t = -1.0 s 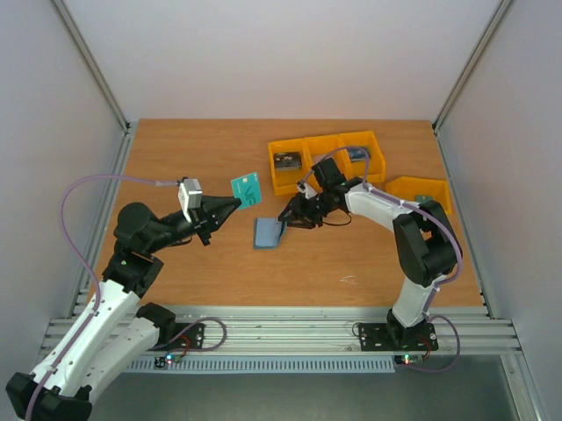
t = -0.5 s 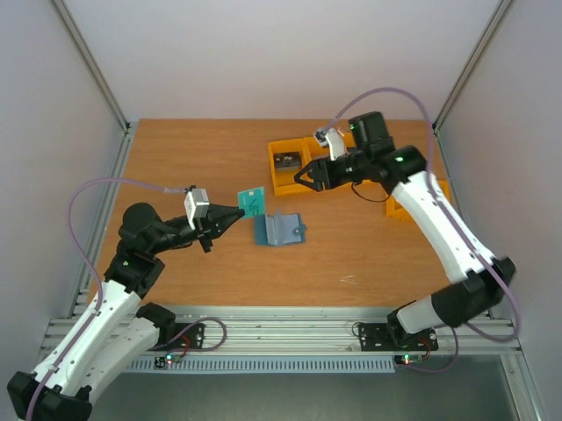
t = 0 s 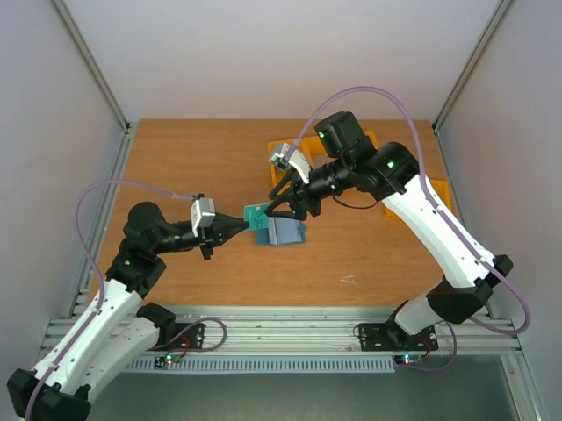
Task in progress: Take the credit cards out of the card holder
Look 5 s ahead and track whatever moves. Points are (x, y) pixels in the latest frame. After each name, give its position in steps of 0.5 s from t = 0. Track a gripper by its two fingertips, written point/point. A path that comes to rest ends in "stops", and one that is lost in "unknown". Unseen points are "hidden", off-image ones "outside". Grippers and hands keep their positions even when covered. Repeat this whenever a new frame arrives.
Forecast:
teal credit card: (256, 217) (258, 219) (261, 218) (306, 183) (382, 177) (416, 193) (425, 200) stops
robot's left gripper: (247, 223)/(248, 223) (248, 226)/(248, 226) (248, 223)/(249, 228) (221, 191)/(244, 212) (197, 184)/(227, 189) (176, 157)/(205, 150) (169, 144)/(196, 134) (170, 137)/(196, 127) (170, 140)/(197, 130) (171, 140)/(197, 130) (166, 140)/(192, 129)
robot's right gripper: (269, 213)/(269, 194) (267, 210)/(267, 208) (269, 209)/(269, 209) (313, 171)/(313, 170) (399, 166)/(399, 166) (439, 196)/(439, 196) (436, 191)/(436, 191) (439, 191)/(439, 191) (437, 182)/(437, 182) (436, 182)/(437, 183) (439, 188)/(439, 188)

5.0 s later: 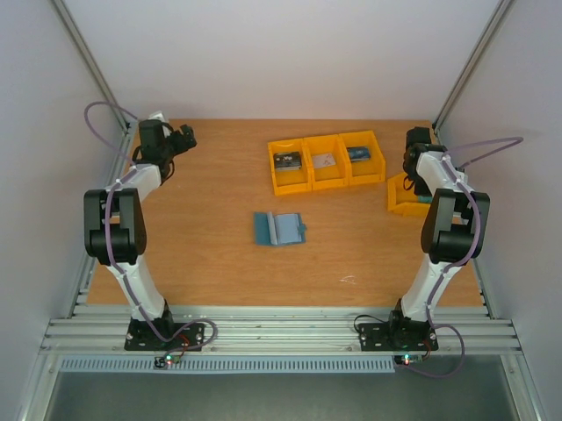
robot's left gripper: (165, 140)/(191, 129) (164, 143)/(190, 132) (164, 144)/(190, 133) (163, 144)/(189, 132) (163, 144)/(189, 132) (163, 146)/(189, 135) (158, 151)/(185, 140) (142, 196)/(172, 184) (139, 213)/(171, 202) (163, 201)/(194, 199) (168, 190)/(199, 191)
robot's right gripper: (440, 188)/(440, 188) (438, 183)/(438, 184) (437, 183)/(437, 184) (436, 184)/(437, 188) (435, 179)/(438, 193) (438, 159)/(448, 179) (419, 117)/(452, 126) (383, 160)/(417, 154) (376, 196)/(407, 191) (367, 195)/(397, 187) (366, 197)/(396, 189)

